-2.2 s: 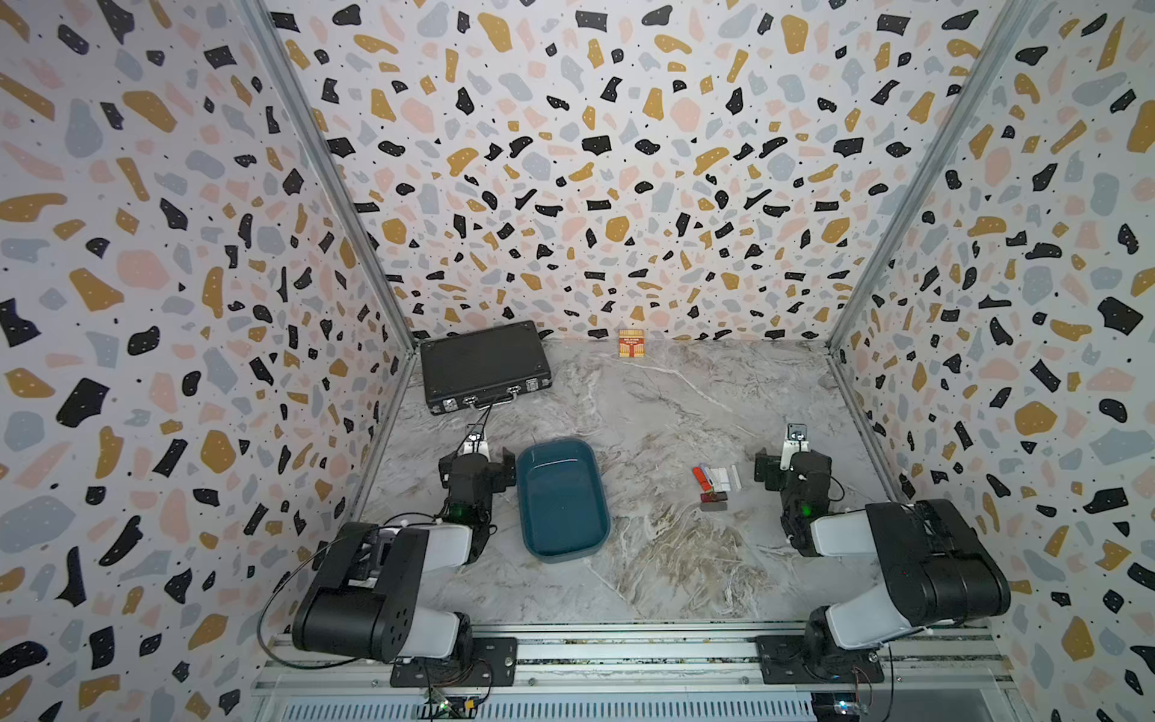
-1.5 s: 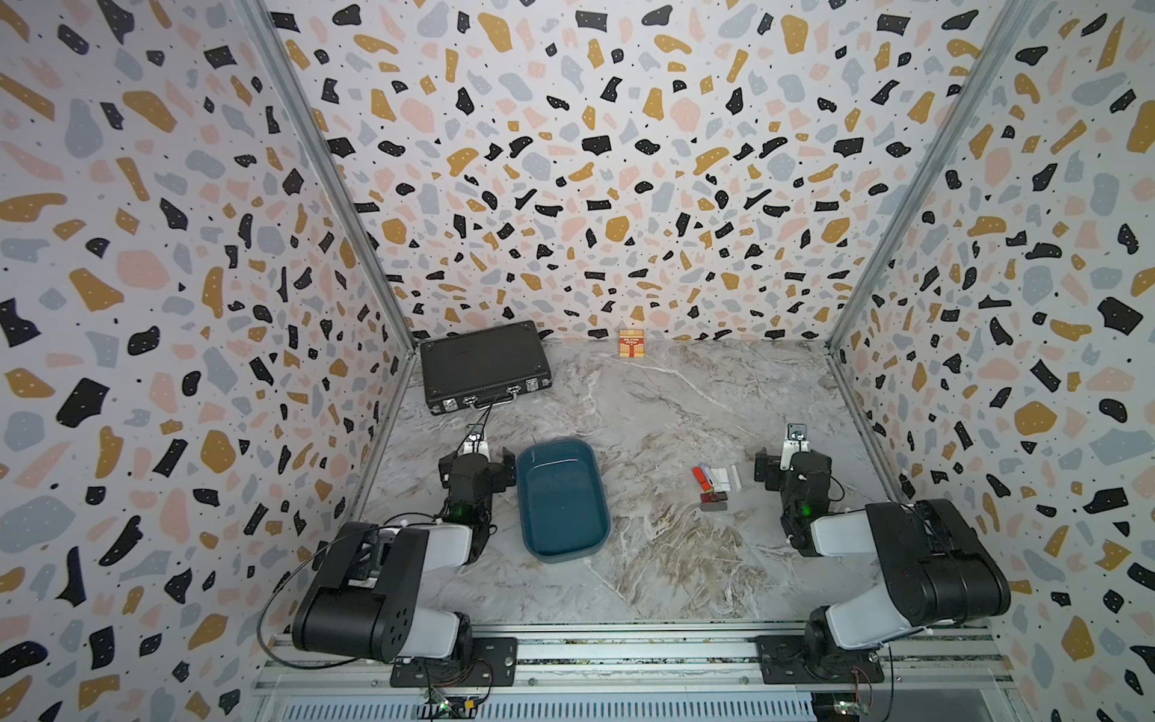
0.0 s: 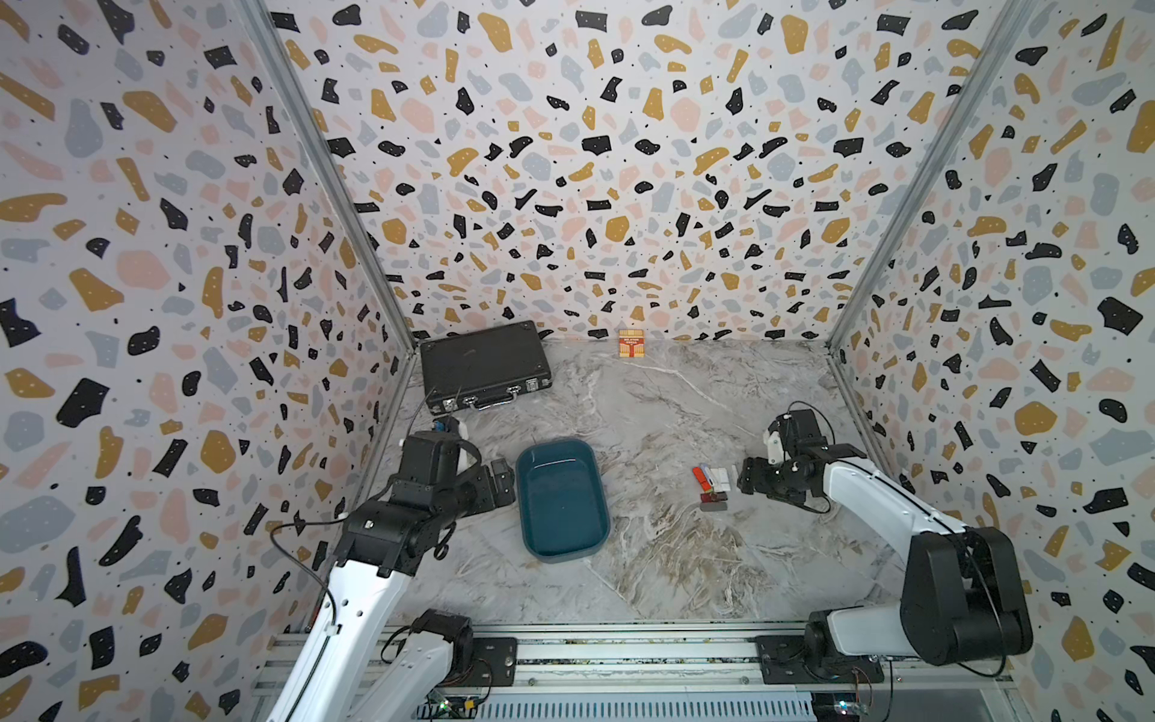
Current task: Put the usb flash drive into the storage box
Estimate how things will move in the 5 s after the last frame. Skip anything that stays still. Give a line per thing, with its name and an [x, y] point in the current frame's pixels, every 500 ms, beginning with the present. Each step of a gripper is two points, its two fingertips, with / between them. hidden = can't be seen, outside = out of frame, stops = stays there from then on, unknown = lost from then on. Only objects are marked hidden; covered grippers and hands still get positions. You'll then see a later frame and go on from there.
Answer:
slim white flash drive: [734, 477] [734, 477] hidden hidden [572, 475] [548, 486] [545, 488] [541, 489] hidden hidden hidden
robot's left gripper: [461, 488]/[511, 474] [467, 499]/[513, 488] [461, 501]/[510, 489] [458, 501]/[509, 488] [462, 502]/[509, 489] [461, 501]/[509, 489] [459, 502]/[511, 489] [489, 500]/[531, 495] [606, 512]/[644, 518] [666, 502]/[699, 504] [686, 486]/[716, 487]
robot's right gripper: [738, 484]/[769, 492] [735, 482]/[756, 487] [734, 483]/[745, 486] [727, 465]/[730, 465] [591, 479]/[594, 479] [548, 499]/[550, 498] [539, 496]/[549, 494] [669, 439]/[687, 434] [744, 489]/[763, 491] [756, 500]/[771, 505] [753, 495]/[768, 500]

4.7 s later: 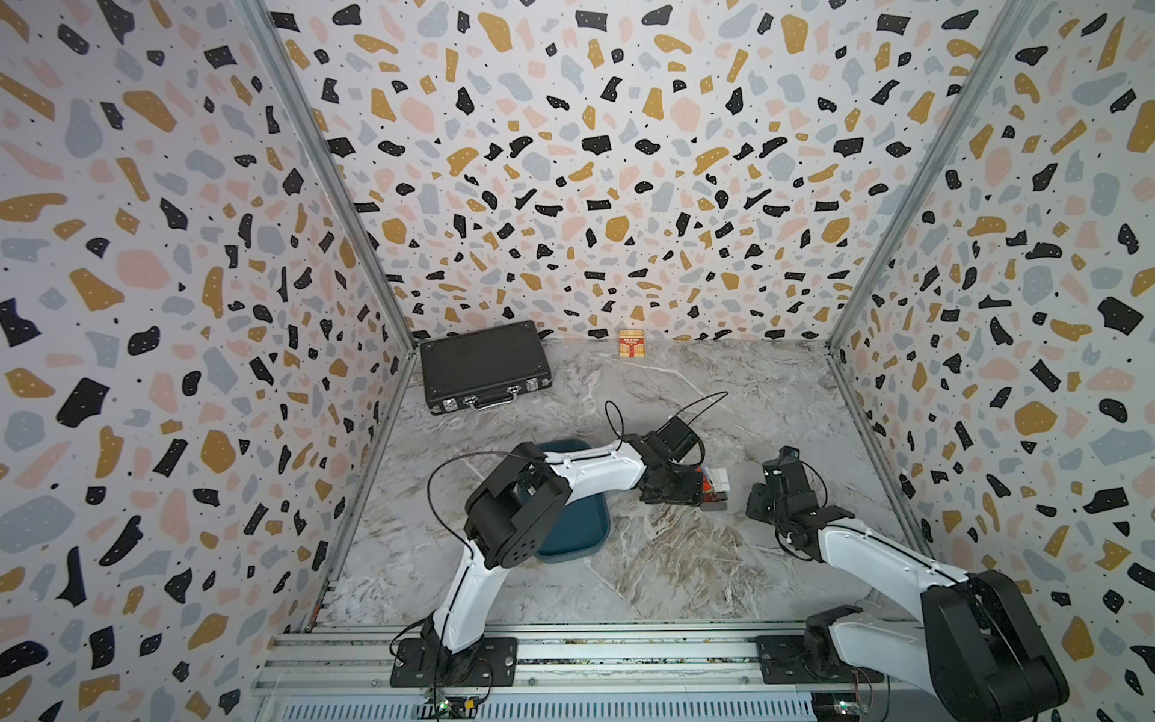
robot's left gripper: [673, 499]/[704, 501] [689, 484]/[717, 486] [684, 486]/[710, 488] [689, 481]/[714, 483] [684, 479]/[706, 482] [686, 479]/[707, 482] [672, 480]/[688, 484] [663, 480]/[688, 485] [673, 475]/[699, 480] [675, 475]/[701, 482] [668, 475]/[691, 484]

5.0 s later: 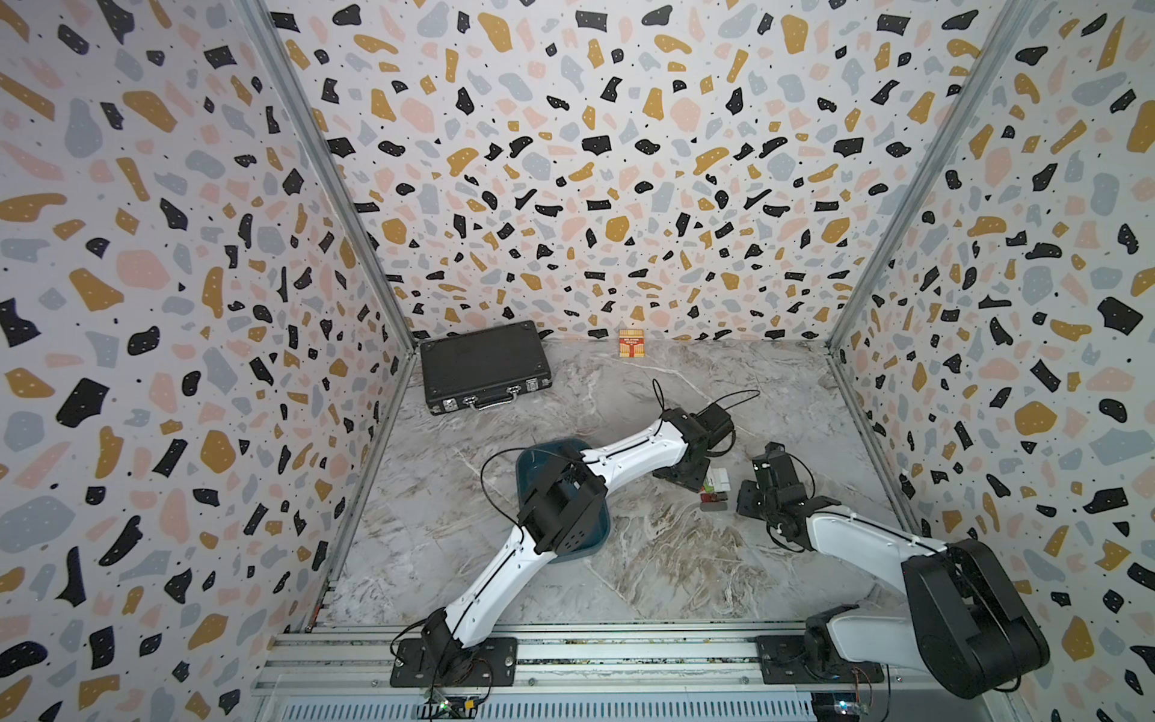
red flash drive: [697, 484] [697, 484] [695, 485] [691, 487] hidden hidden hidden hidden hidden hidden [552, 478]
robot's left gripper: [668, 475]/[691, 484] [660, 480]/[686, 490] [678, 471]/[704, 478] [675, 474]/[699, 482] [662, 491]/[684, 501] [669, 496]/[692, 506] [679, 500]/[702, 511] [677, 499]/[688, 505] [676, 490]/[684, 495] [557, 458]/[566, 459] [548, 479]/[558, 479]

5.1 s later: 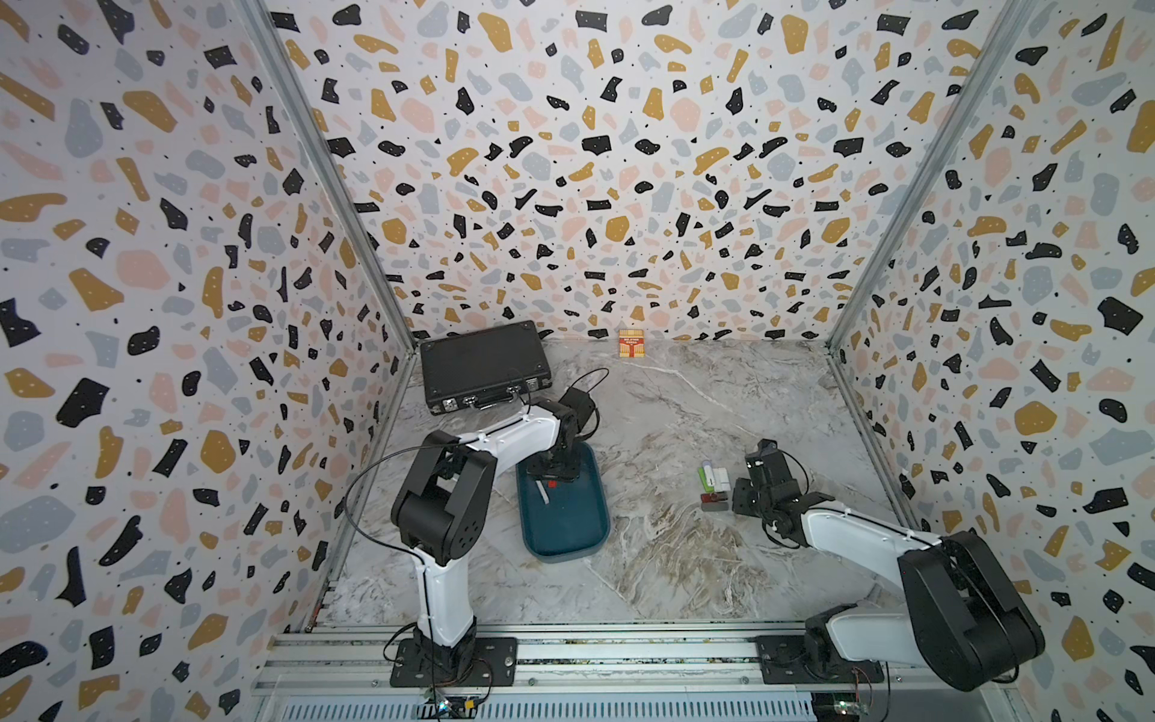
white flash drive: [711, 475] [711, 475] [711, 475] hidden hidden hidden [587, 482] hidden hidden [568, 484] [568, 484]
robot's left gripper: [545, 478]/[562, 479] [528, 457]/[558, 456] [507, 499]/[539, 501] [508, 498]/[540, 500] [509, 499]/[540, 501] [503, 496]/[535, 498] [495, 492]/[527, 493] [493, 492]/[526, 493] [493, 492]/[526, 493] [556, 506]/[585, 517] [683, 530]/[704, 551]
robot's right gripper: [738, 492]/[756, 495] [728, 474]/[745, 476] [705, 477]/[721, 476] [703, 479]/[717, 478] [704, 477]/[711, 477] [673, 466]/[679, 466] [587, 496]/[594, 494] [566, 490]/[574, 488] [569, 479]/[584, 474] [716, 452]/[735, 453] [765, 487]/[782, 495]

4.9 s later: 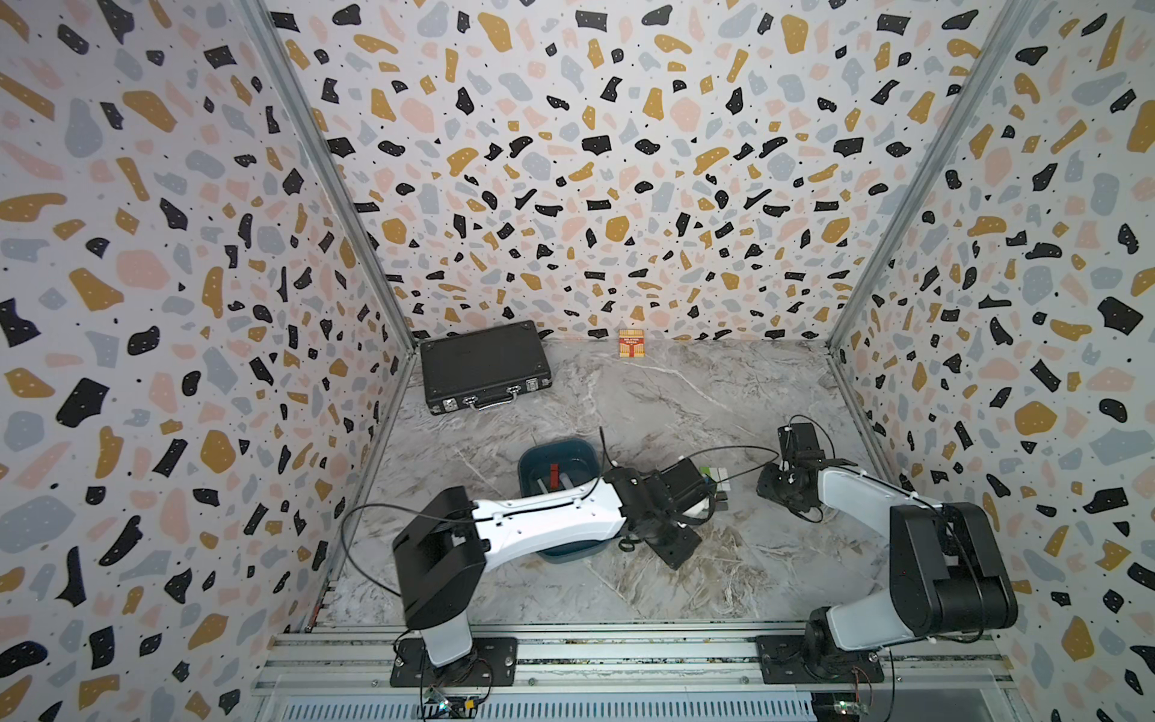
robot's left gripper: [668, 532]/[690, 554] [706, 523]/[723, 544] [705, 509]/[721, 530] [702, 505]/[718, 525] [705, 505]/[720, 526] [710, 501]/[725, 523] [712, 503]/[725, 522] [714, 509]/[721, 520] [714, 509]/[724, 524] [715, 509]/[724, 523] [724, 509]/[734, 523]

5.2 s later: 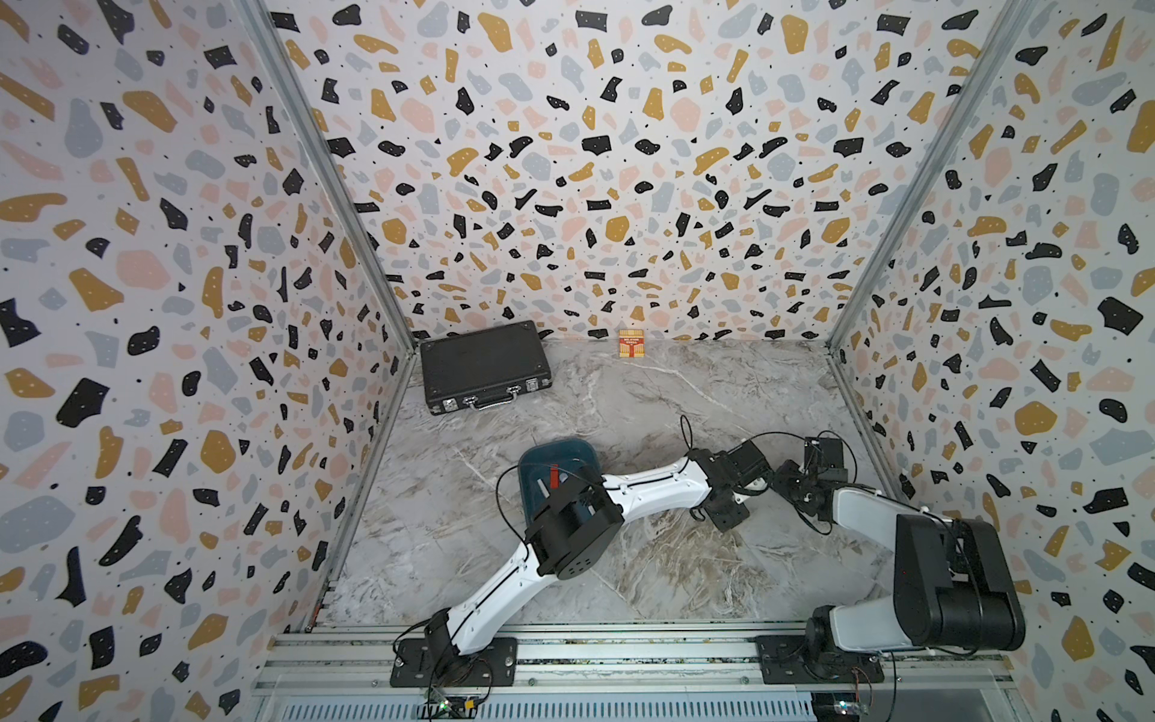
robot's left gripper: [725, 510]/[734, 523] [727, 512]/[732, 519] [680, 491]/[686, 498] [561, 482]/[569, 483] [574, 477]/[588, 477] [549, 452]/[580, 452] [492, 497]/[529, 500] stops
robot's right gripper: [776, 478]/[788, 488] [775, 478]/[787, 488] [774, 477]/[786, 487] [772, 476]/[784, 486] [771, 475]/[783, 485] [750, 475]/[764, 484] [703, 470]/[720, 470] [700, 484]/[716, 482] [699, 480]/[712, 477] [690, 478]/[701, 475] [686, 479]/[698, 476]

